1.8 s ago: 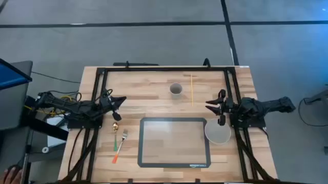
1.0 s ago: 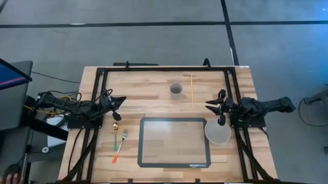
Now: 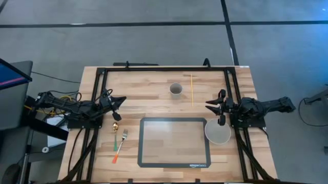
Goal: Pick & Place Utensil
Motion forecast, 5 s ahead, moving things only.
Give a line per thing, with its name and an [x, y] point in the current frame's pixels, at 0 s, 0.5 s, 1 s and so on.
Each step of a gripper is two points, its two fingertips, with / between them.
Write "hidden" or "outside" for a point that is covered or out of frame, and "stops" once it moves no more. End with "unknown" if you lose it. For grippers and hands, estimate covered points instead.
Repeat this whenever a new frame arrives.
robot's left gripper: [126, 97]/[126, 97] [126, 97]/[126, 97] [126, 97]/[126, 97] [126, 97]/[126, 97] [126, 97]/[126, 97] [126, 97]/[126, 97] [124, 96]/[124, 96] [127, 93]/[128, 98] [139, 97]/[140, 104] stops
robot's right gripper: [205, 106]/[206, 102] [205, 106]/[206, 102] [205, 106]/[206, 102] [205, 106]/[206, 102] [205, 106]/[206, 102] [208, 102]/[208, 99] [209, 100]/[209, 96] [200, 107]/[200, 101] [199, 127]/[202, 124] [203, 133]/[208, 131] [204, 134]/[207, 133]

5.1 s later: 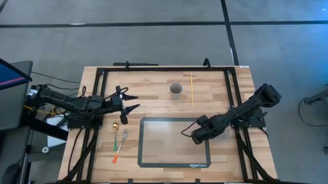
gray bowl: [218, 130] [182, 129] [173, 138] [175, 147] stops
robot's left gripper: [139, 97]/[140, 104] [139, 97]/[140, 103] [139, 97]/[140, 103] [139, 97]/[140, 103] [139, 97]/[140, 103] [139, 97]/[140, 104] [139, 97]/[140, 104] [139, 97]/[140, 104] [141, 94]/[143, 100] [143, 91]/[145, 97] [143, 88]/[146, 93]
robot's right gripper: [205, 134]/[206, 133] [177, 141]/[178, 141] [173, 154]/[173, 154] [177, 160]/[177, 160] [177, 160]/[177, 158] [176, 158]/[175, 157] [173, 165]/[173, 159] [173, 145]/[172, 141] [191, 104]/[192, 101] [184, 107]/[184, 104] [182, 100]/[182, 97]

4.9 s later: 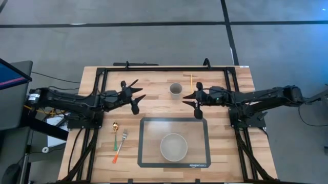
orange-handled fork: [120, 146] [120, 146] [120, 146] [120, 146] [120, 146] [120, 146] [120, 146] [120, 147] [136, 144] [154, 148] [160, 152]
robot's left gripper: [143, 89]/[146, 94] [146, 98]/[148, 103] [144, 117]/[145, 122] [137, 132]/[139, 136] [119, 148]/[122, 151] [121, 146]/[123, 149] [120, 146]/[122, 149] [119, 144]/[121, 146] [140, 143]/[140, 143] [154, 144]/[154, 144] [160, 157]/[160, 157]
robot's right gripper: [182, 101]/[183, 98] [179, 101]/[180, 98] [179, 105]/[179, 102] [179, 103]/[179, 100] [179, 105]/[179, 102] [179, 106]/[179, 103] [179, 106]/[179, 103] [179, 106]/[179, 103] [179, 106]/[179, 103] [179, 106]/[179, 103] [179, 109]/[179, 106]

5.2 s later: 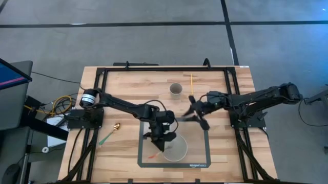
orange-handled fork: [161, 152] [163, 151] [164, 153] [166, 154] stops
robot's left gripper: [162, 152]/[162, 152] [161, 154]/[161, 154] [162, 156]/[163, 156] [164, 154]/[165, 154] [164, 154]/[166, 154] [171, 144]/[172, 144] [141, 127]/[141, 129] [119, 132]/[121, 136] [105, 132]/[108, 135] [108, 133]/[110, 136] [110, 135]/[111, 136]
robot's right gripper: [183, 121]/[182, 118] [185, 136]/[184, 133] [185, 140]/[183, 138] [184, 139]/[182, 136] [184, 139]/[182, 136] [182, 131]/[180, 129] stops

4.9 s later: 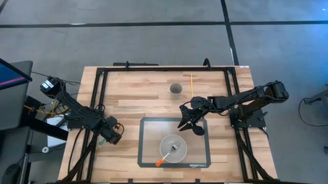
green-handled gold spoon: [110, 134] [134, 122] [144, 105] [155, 101] [157, 100] [159, 99] [165, 107] [178, 128] [190, 149] [183, 146] [182, 145]
robot's left gripper: [109, 134]/[111, 136] [134, 124]/[134, 124] [148, 107]/[148, 107] [156, 103]/[156, 103] [157, 101]/[157, 102] [157, 103]/[157, 103] [158, 109]/[159, 109] [161, 122]/[161, 123] [161, 125]/[161, 126] [160, 129]/[159, 130] [159, 130]/[159, 131]
robot's right gripper: [179, 131]/[178, 128] [173, 124]/[171, 121] [167, 115]/[166, 112] [159, 109]/[160, 106] [155, 105]/[155, 102] [156, 104]/[156, 104] [168, 107]/[168, 107] [191, 129]/[191, 129] [194, 154]/[194, 154] [186, 149]/[186, 149] [185, 150]/[185, 150]

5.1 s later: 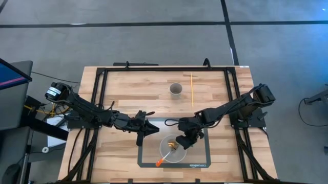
green-handled gold spoon: [181, 146] [181, 145] [181, 147] [182, 149] [181, 150] [179, 151] stops
robot's right gripper: [185, 149]/[185, 149] [184, 149]/[185, 149] [185, 152]/[186, 151] [189, 158]/[191, 157] [185, 156]/[186, 156] [184, 154]/[185, 153] [178, 146]/[179, 145] [176, 97]/[176, 95] stops

